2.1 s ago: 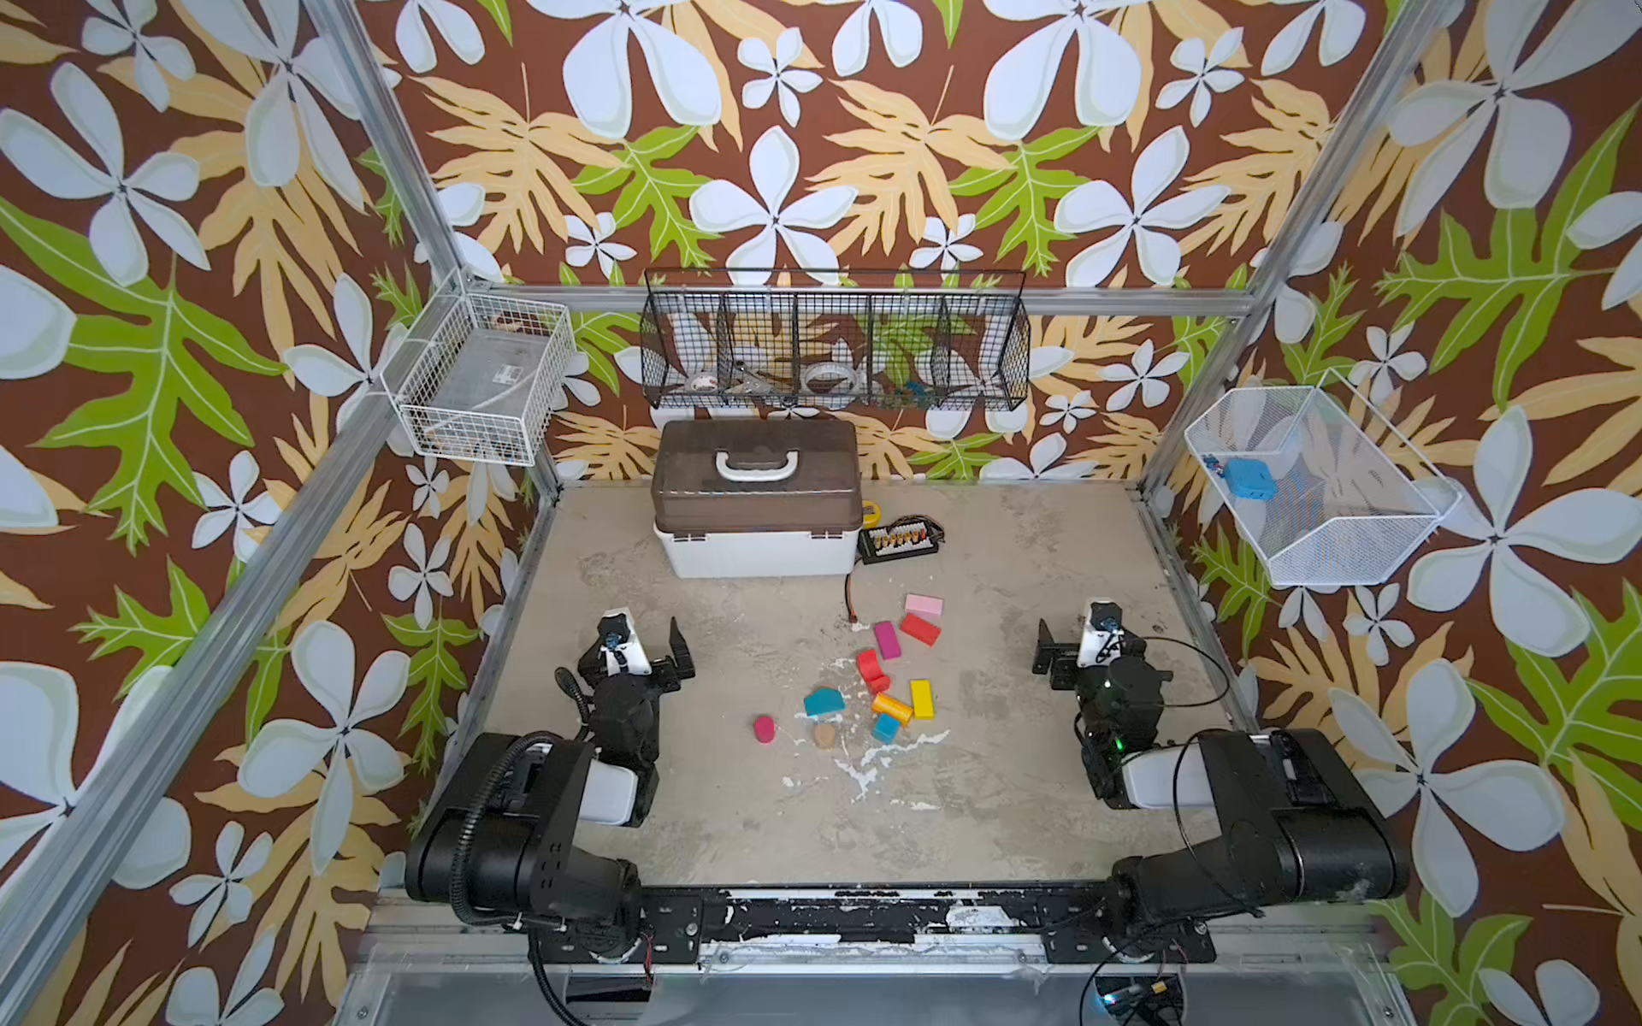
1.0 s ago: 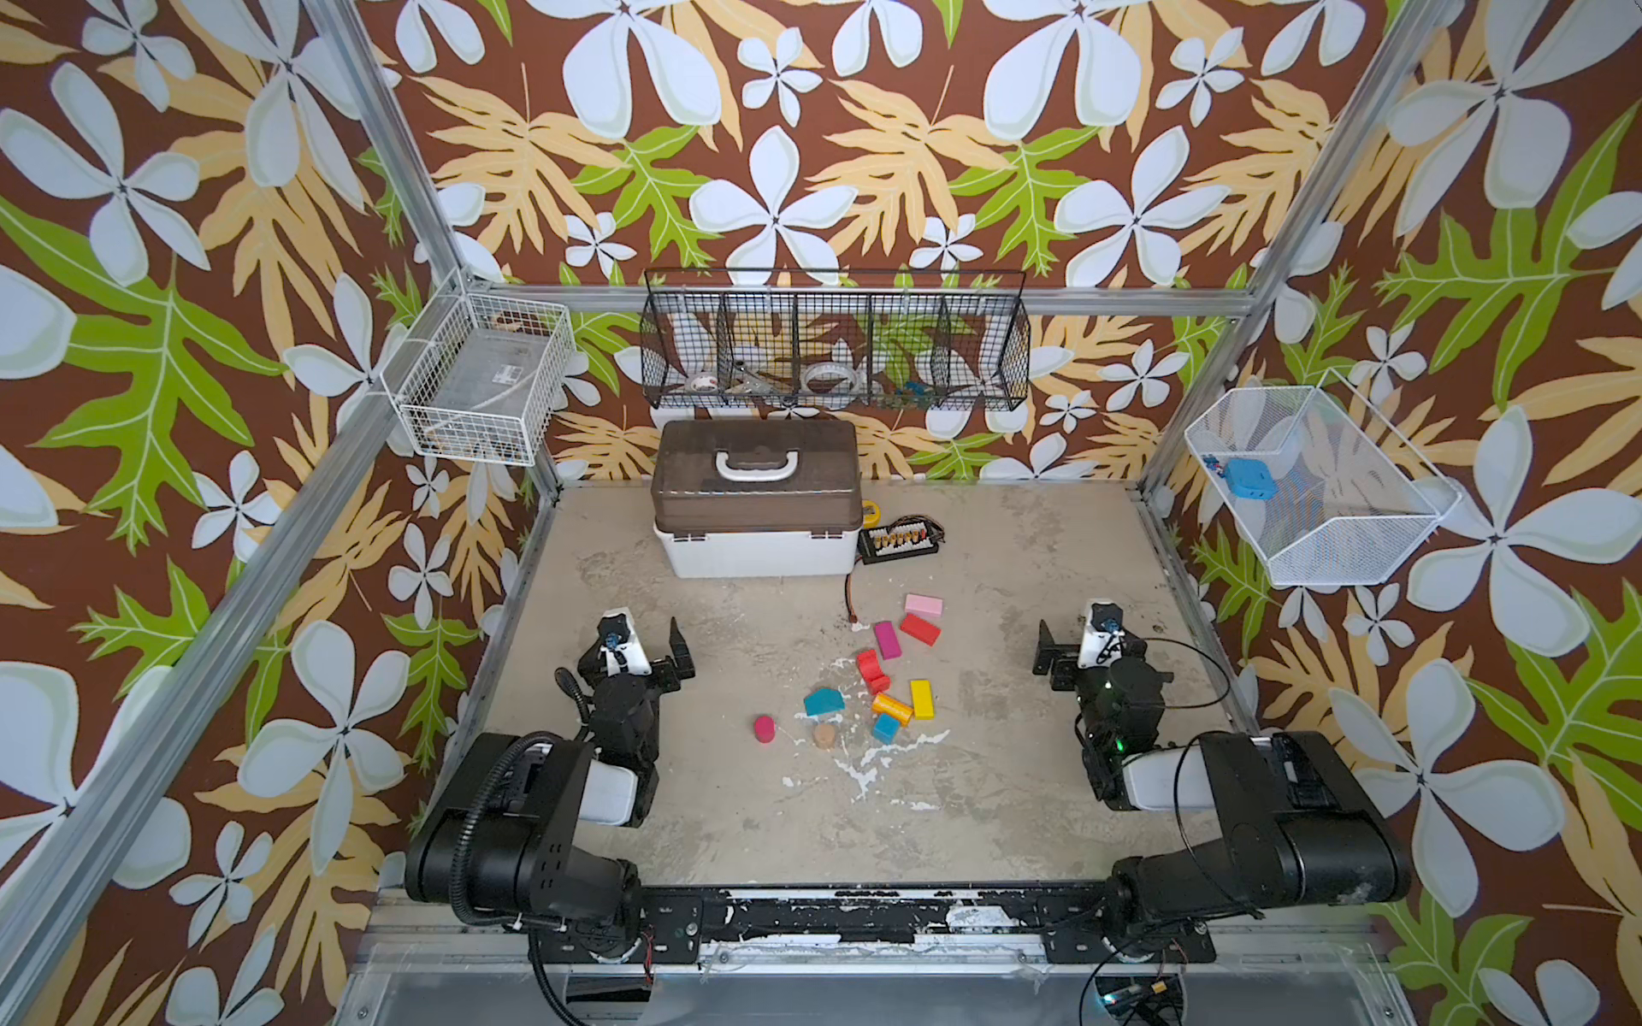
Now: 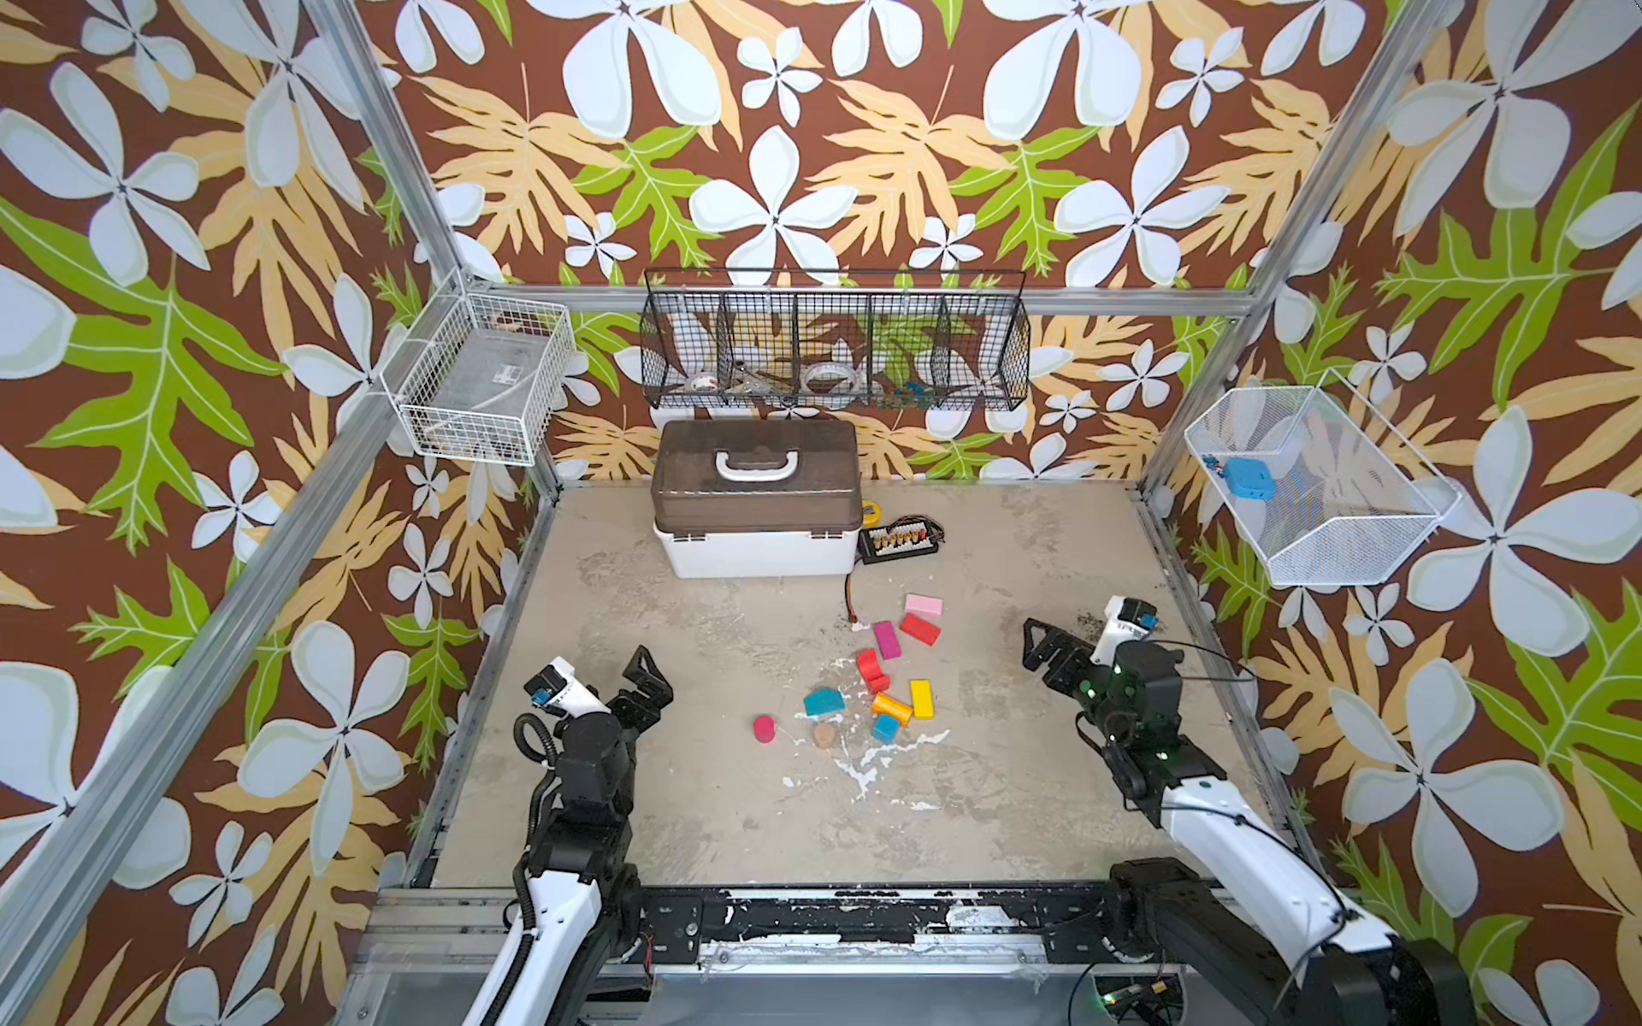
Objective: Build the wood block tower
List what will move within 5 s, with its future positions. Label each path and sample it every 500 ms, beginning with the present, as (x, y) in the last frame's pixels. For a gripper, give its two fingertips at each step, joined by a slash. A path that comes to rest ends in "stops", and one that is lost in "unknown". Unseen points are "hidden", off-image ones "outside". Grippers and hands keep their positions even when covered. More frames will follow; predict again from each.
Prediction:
robot's left gripper: (594, 687)/(645, 650) (636, 678)/(690, 654) (650, 672)/(705, 652) (652, 671)/(706, 652) (650, 672)/(705, 652) (650, 672)/(705, 652) (651, 672)/(706, 652) (652, 672)/(707, 653) (652, 672)/(707, 653) (663, 668)/(719, 653) (738, 653)/(766, 630)
robot's right gripper: (1027, 624)/(1076, 647) (953, 628)/(1009, 643) (913, 623)/(967, 628) (887, 625)/(939, 622) (906, 637)/(958, 636) (942, 657)/(994, 660) (880, 677)/(931, 673) (870, 681)/(915, 677) (911, 673)/(954, 673) (897, 660)/(935, 657) (893, 656)/(918, 651)

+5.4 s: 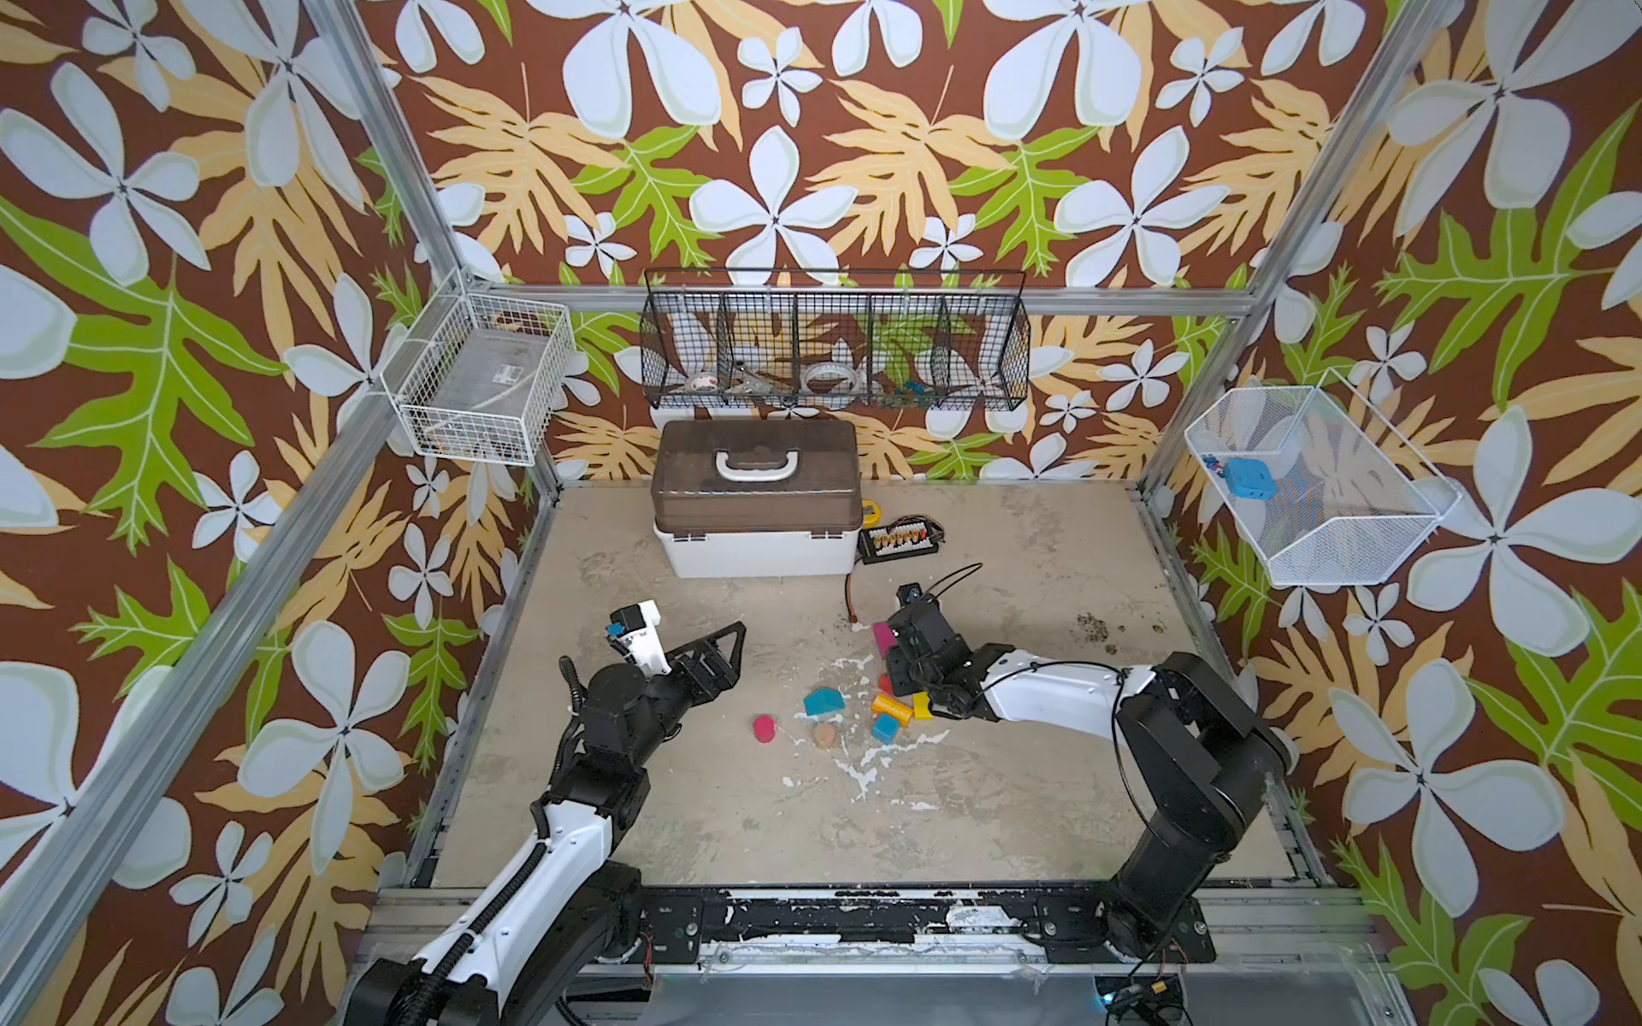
red arch block: (893, 677) (890, 675) (890, 675) (918, 663) (1006, 659) (995, 669) (990, 667) (990, 667) (982, 660) stops
robot's right gripper: (894, 658)/(916, 653) (898, 660)/(913, 656) (901, 661)/(917, 657) (922, 658)/(926, 657) (1022, 665)/(1027, 666) (1014, 675)/(1018, 676) (1001, 671)/(1015, 675) (1000, 671)/(1019, 677) (994, 661)/(1004, 663) (979, 654)/(1000, 658) (951, 655)/(991, 659)

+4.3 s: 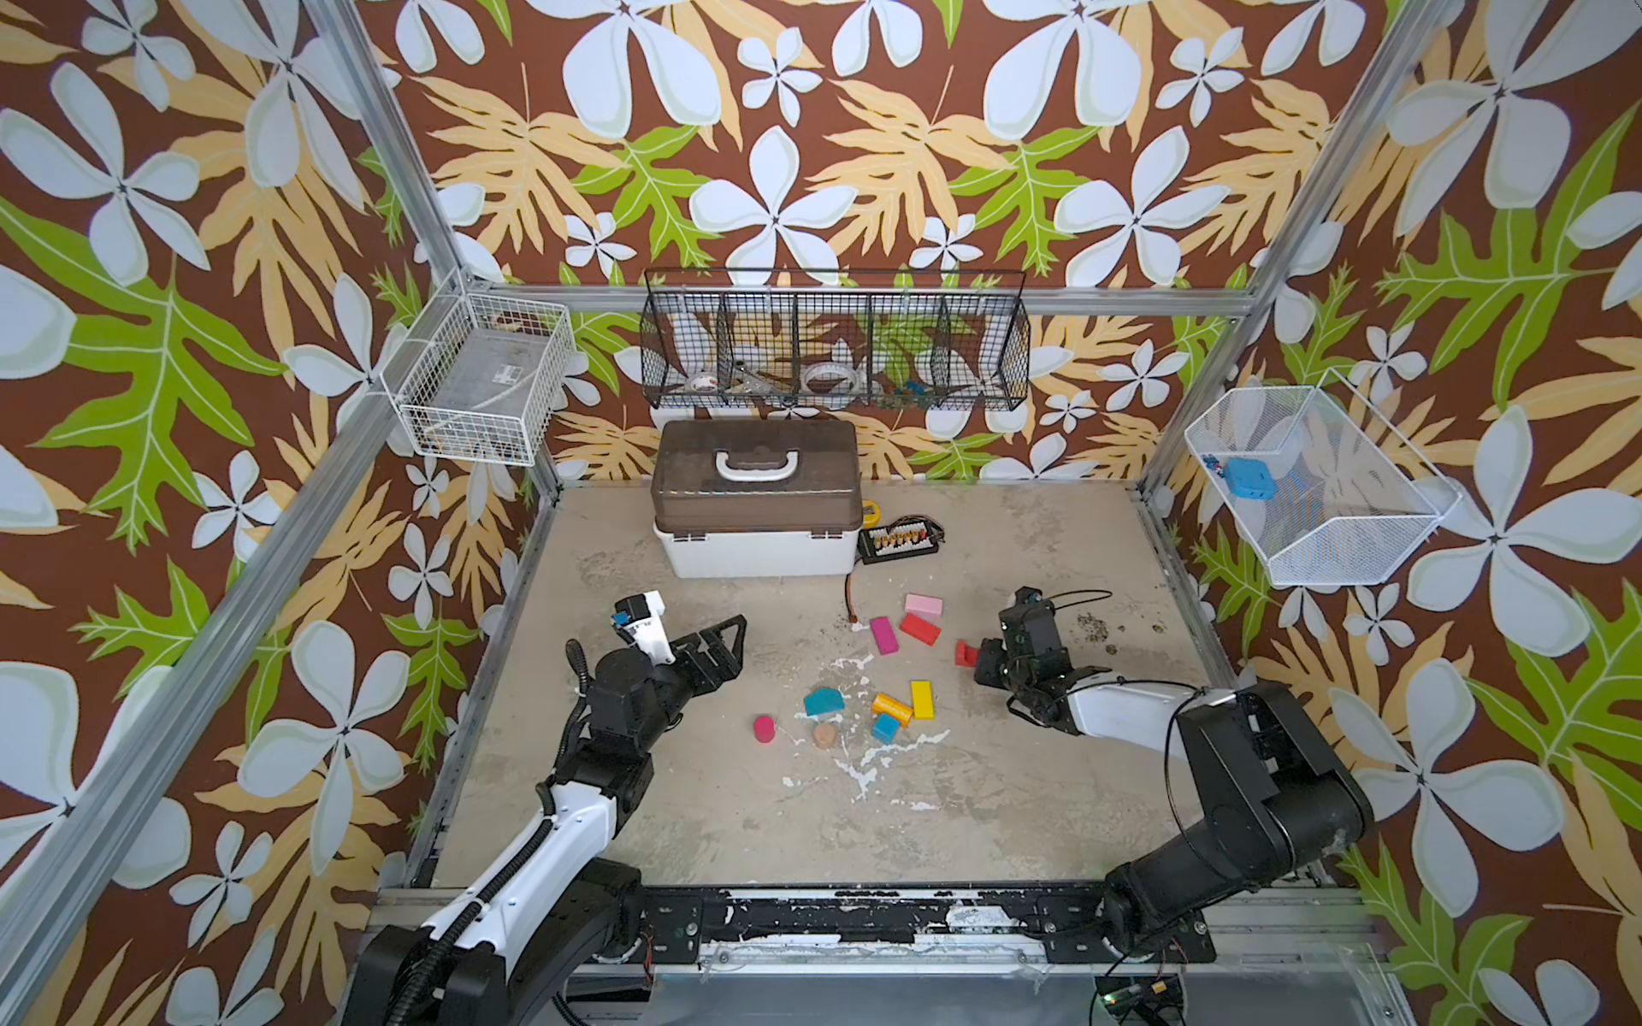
robot's right gripper: (987, 654)/(995, 655) (969, 650)/(1003, 655) (919, 672)/(958, 671) (900, 687)/(930, 683) (910, 689)/(937, 686) (912, 692)/(940, 689) (871, 697)/(909, 690) (855, 717)/(892, 707) (855, 732)/(885, 724) (871, 732)/(886, 728) (924, 690)/(939, 689)

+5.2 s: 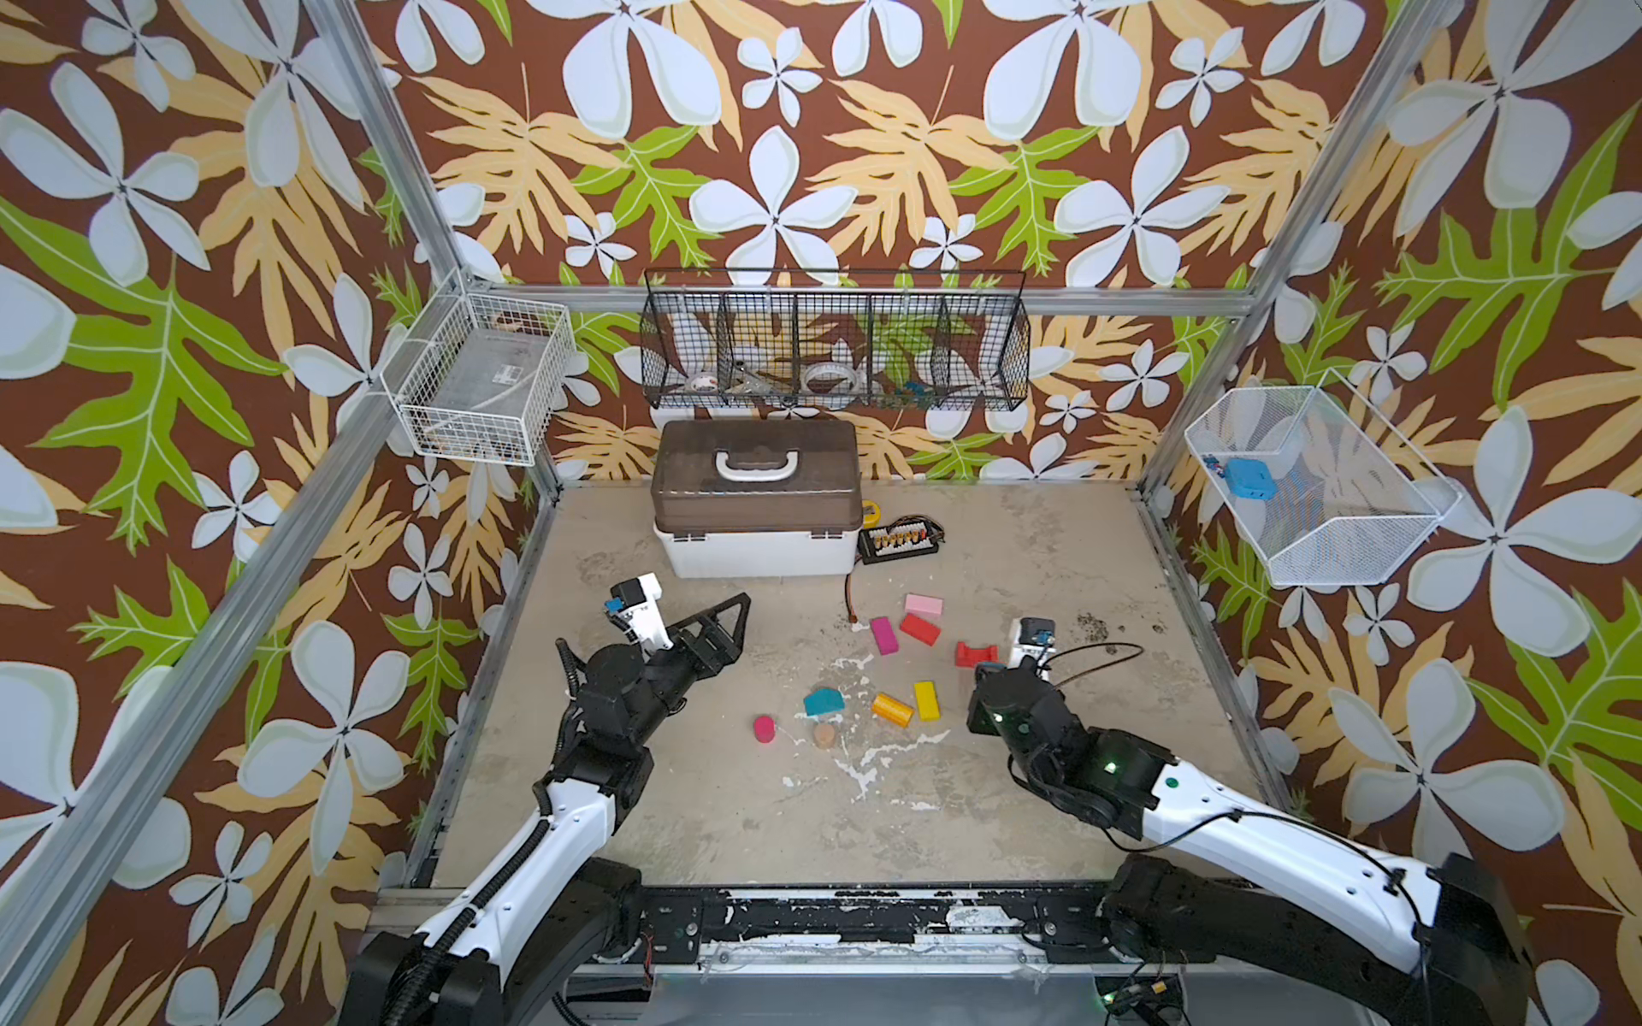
robot's left gripper: (712, 614)/(747, 599) (836, 618)/(890, 632) (813, 610)/(873, 623) stops

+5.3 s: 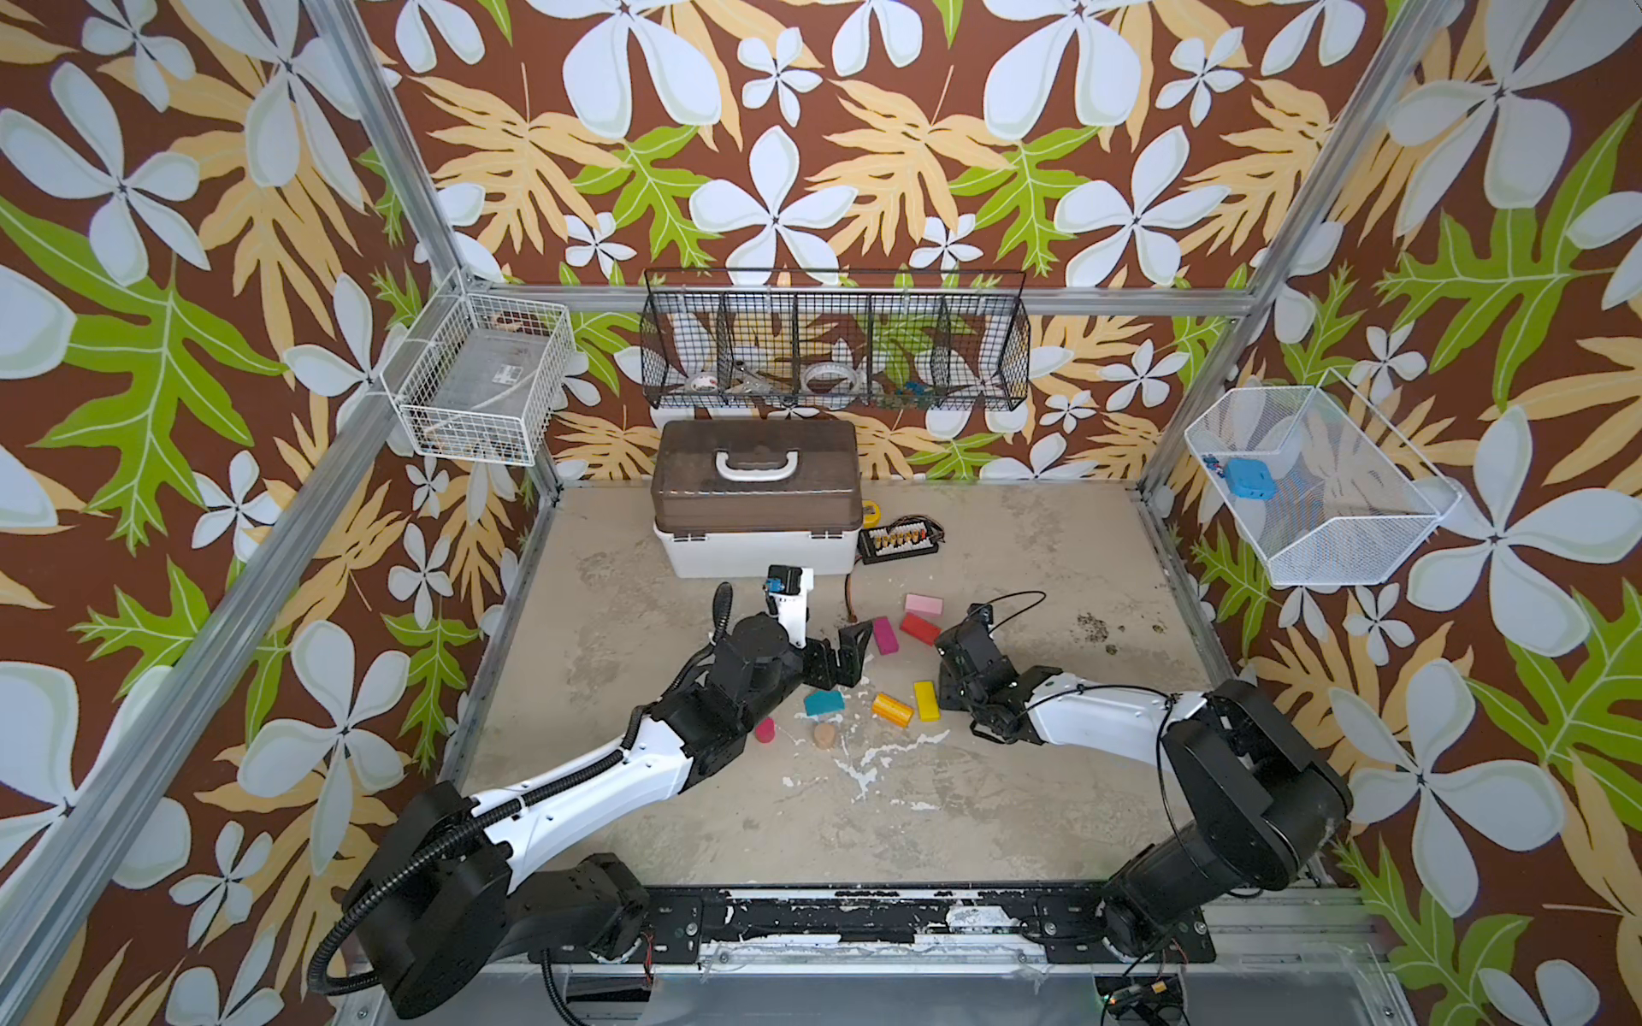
robot's right gripper: (948, 675)/(977, 678) (953, 674)/(975, 675) (956, 673)/(976, 675) (958, 672)/(978, 674) (956, 673)/(979, 676) (955, 675)/(978, 677) (956, 675)/(977, 677) (954, 673)/(975, 675) (947, 664)/(989, 669) (987, 678)/(1019, 686) (963, 681)/(992, 688)

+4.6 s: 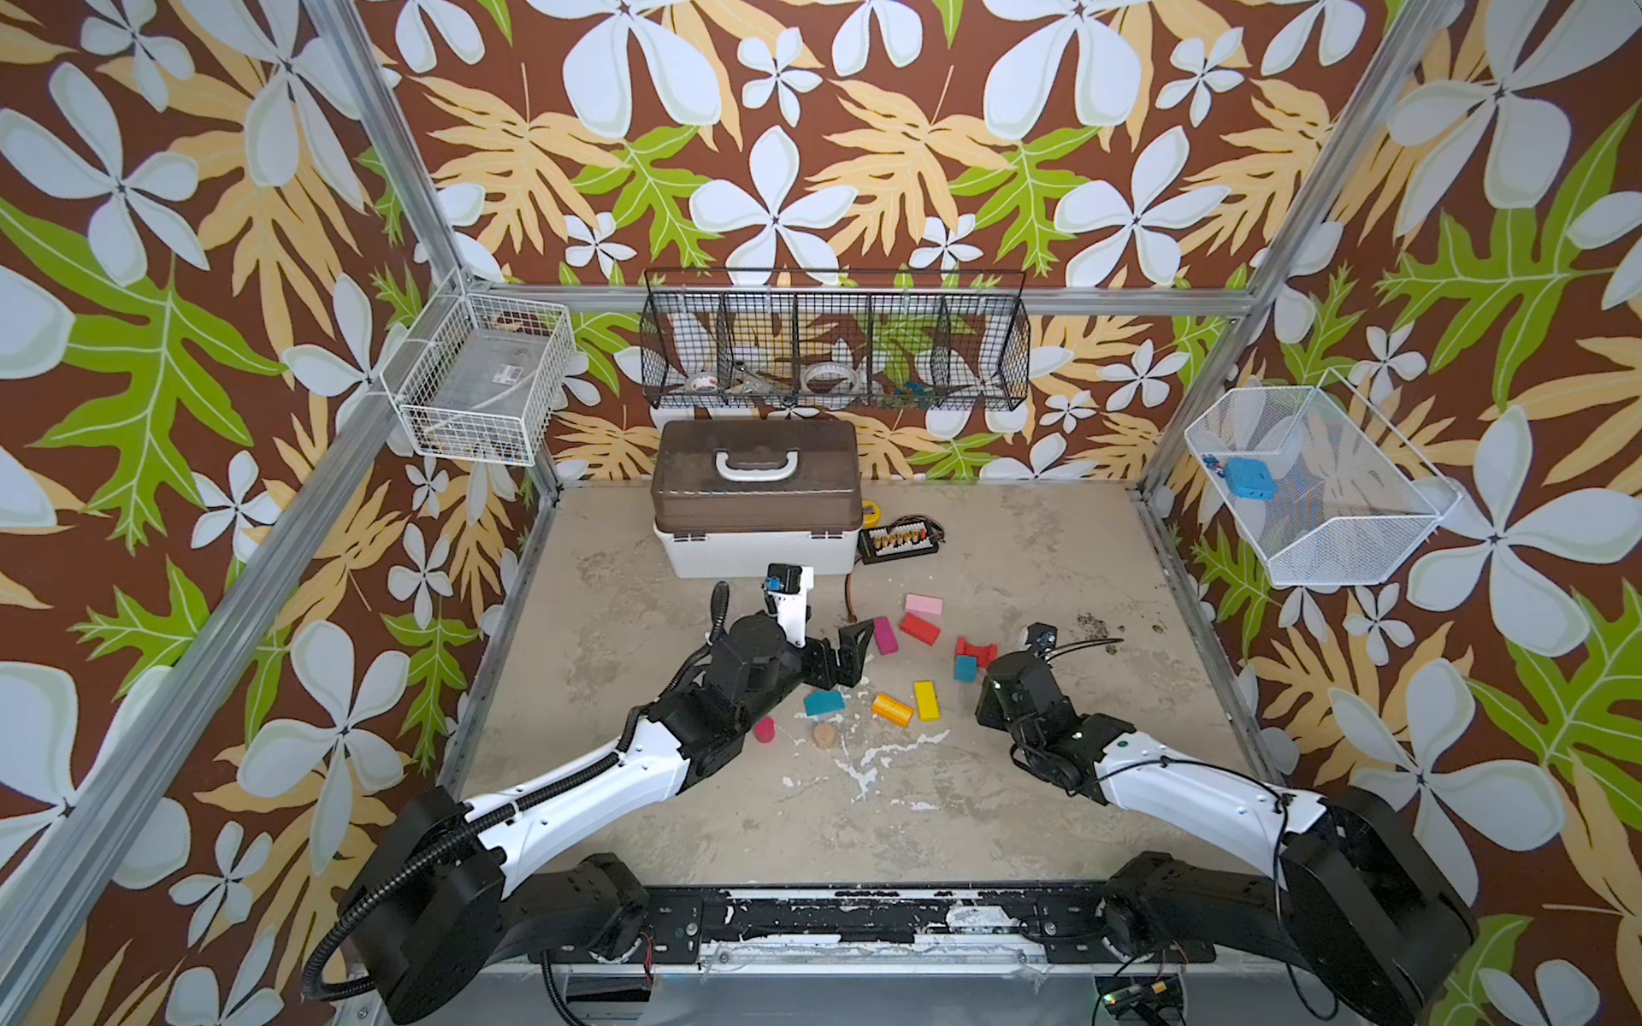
red arch block: (975, 652) (975, 652) hidden hidden (975, 652) (975, 652) (975, 649) (1006, 615) stops
robot's right gripper: (985, 681)/(1018, 689) (960, 681)/(988, 687) (957, 676)/(985, 682) (957, 674)/(981, 678) (970, 661)/(1001, 668) (945, 683)/(984, 687) (958, 675)/(996, 682) (945, 656)/(979, 661) (1002, 617)/(1041, 631) (1016, 597)/(1043, 609) (1019, 609)/(1027, 612)

